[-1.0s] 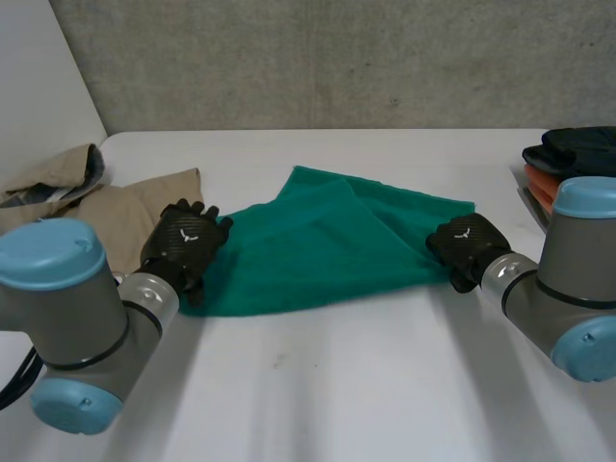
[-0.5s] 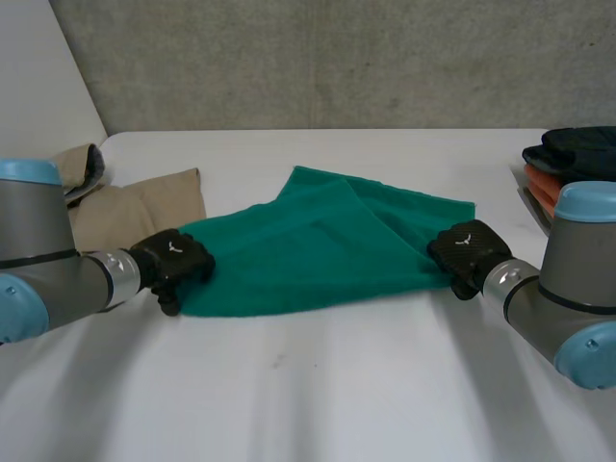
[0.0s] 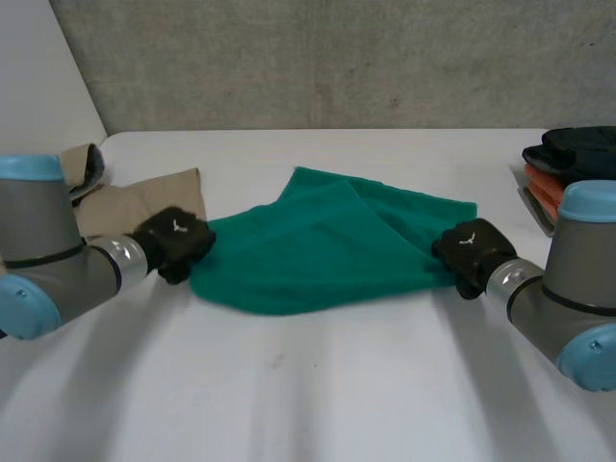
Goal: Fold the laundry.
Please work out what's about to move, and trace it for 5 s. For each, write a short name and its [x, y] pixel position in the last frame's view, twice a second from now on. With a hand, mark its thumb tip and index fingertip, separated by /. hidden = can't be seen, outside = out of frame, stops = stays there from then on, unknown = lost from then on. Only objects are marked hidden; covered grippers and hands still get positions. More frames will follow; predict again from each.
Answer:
green towel: [325, 241] [361, 197] [284, 268] [282, 259] [293, 261] [339, 291] [341, 292] [339, 289] [332, 206] [326, 136] [311, 205]
left robot hand: [180, 277]/[204, 252] [181, 144]/[195, 112] [193, 212]/[198, 189] [181, 198]/[188, 176] [185, 198]/[193, 175] [197, 210]/[219, 183] [203, 212]/[225, 183] [202, 214]/[222, 187] [191, 129]/[198, 96] [183, 154]/[192, 124] [178, 263]/[195, 220]
right robot hand: [462, 288]/[439, 257] [515, 73]/[493, 48] [352, 195]/[320, 118] [408, 334]/[382, 273] [384, 308]/[367, 275] [473, 260]/[439, 227] [459, 361]/[426, 291] [438, 367]/[413, 316] [470, 174]/[450, 138] [491, 129]/[473, 96] [486, 244]/[466, 213]

